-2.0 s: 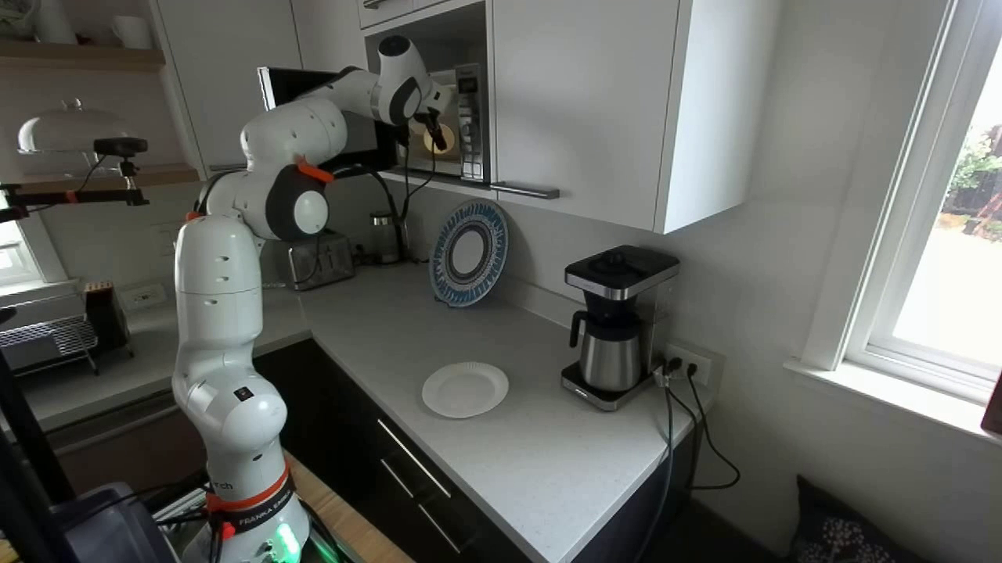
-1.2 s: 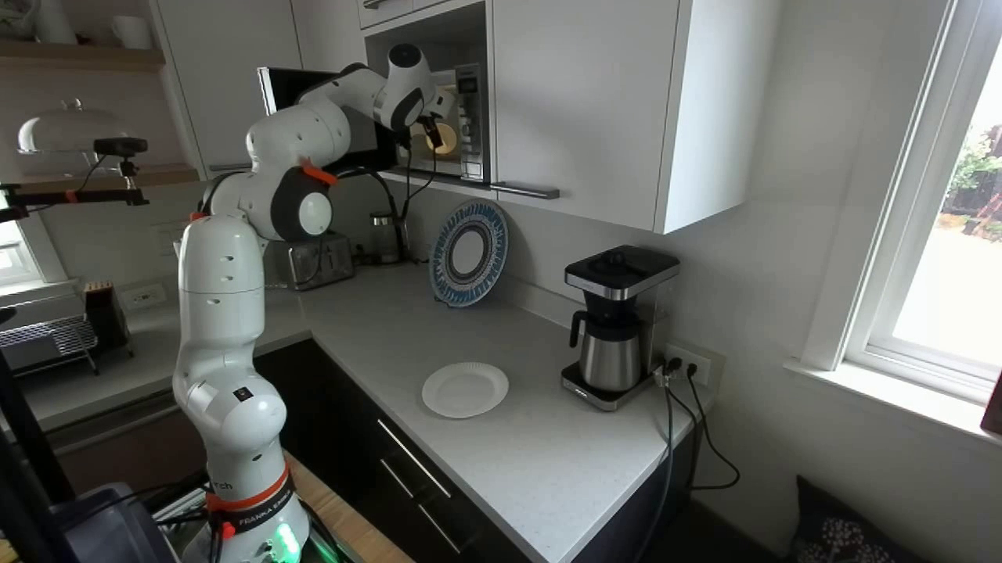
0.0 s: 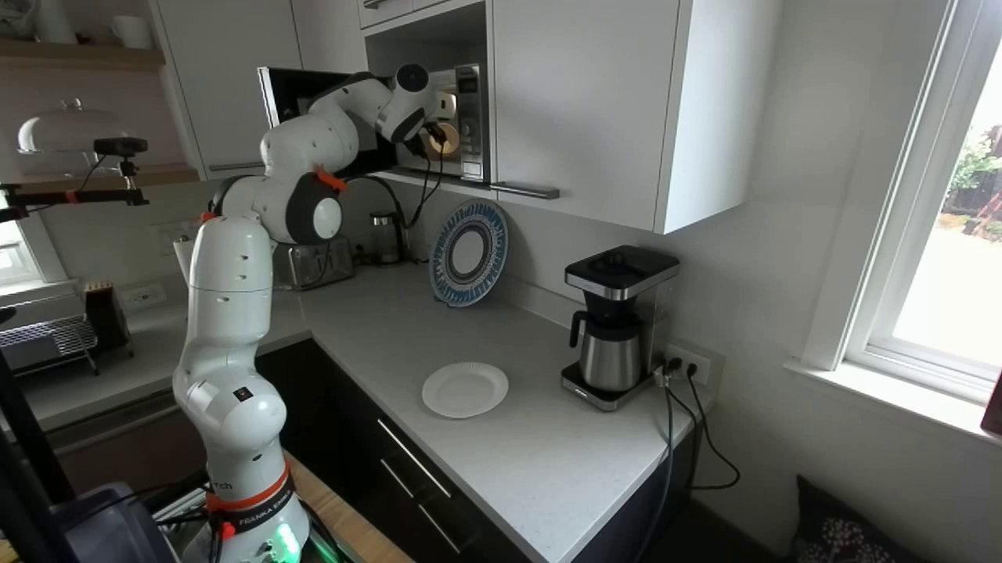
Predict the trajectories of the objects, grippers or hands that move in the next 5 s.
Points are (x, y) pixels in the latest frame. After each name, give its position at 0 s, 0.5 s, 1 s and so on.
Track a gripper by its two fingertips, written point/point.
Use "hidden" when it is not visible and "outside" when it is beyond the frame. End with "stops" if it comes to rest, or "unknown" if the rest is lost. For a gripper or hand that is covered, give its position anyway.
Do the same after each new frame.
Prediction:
round tan bagel: (443, 138) (443, 137) (441, 133) (441, 131) (440, 126) stops
gripper: (440, 140)/(420, 119) (435, 133)/(424, 123) (434, 126)/(433, 125) (436, 126)/(435, 126) (436, 124)/(435, 123) (433, 116)/(432, 115) (427, 113)/(426, 113) (428, 118)/(427, 118) (435, 131)/(434, 131) stops

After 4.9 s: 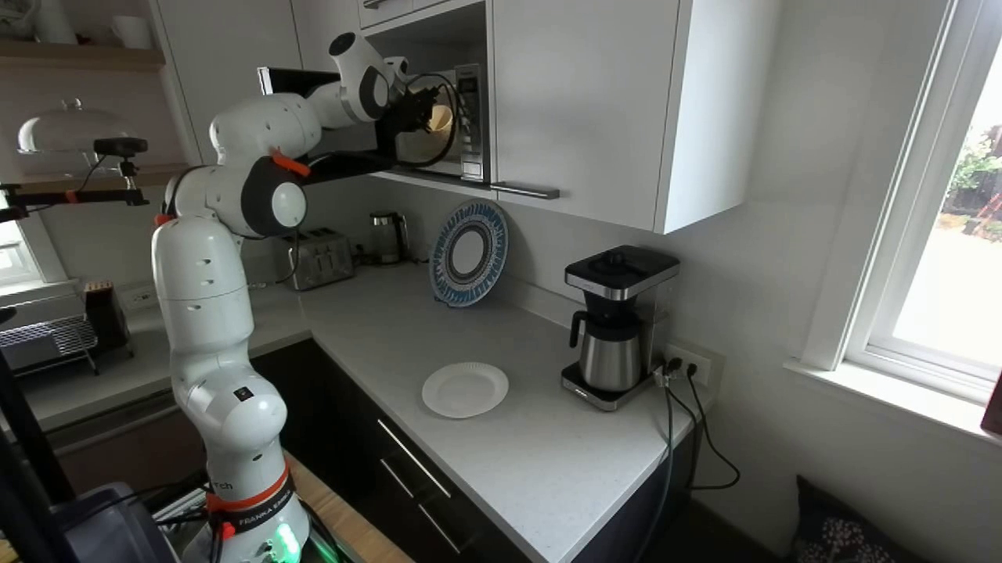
gripper: (432, 130)/(431, 131) (438, 131)/(432, 136) (438, 130)/(435, 132) (437, 126)/(436, 127) (437, 131)/(437, 132) (438, 127)/(431, 133) (444, 119)/(426, 136) (450, 116)/(429, 136) stops

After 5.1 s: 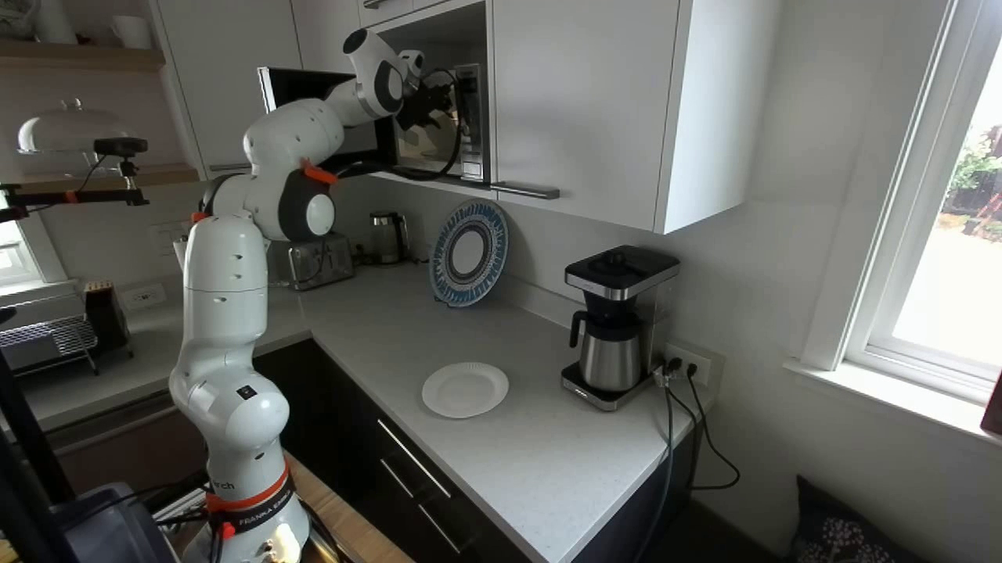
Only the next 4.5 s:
gripper: (454, 116)/(442, 125) (457, 112)/(435, 128) (460, 108)/(438, 118) (450, 104)/(427, 111) (439, 113)/(417, 118) (437, 125)/(411, 123) (436, 122)/(405, 117) (433, 120)/(400, 118) (427, 122)/(393, 121) (421, 123)/(386, 122)

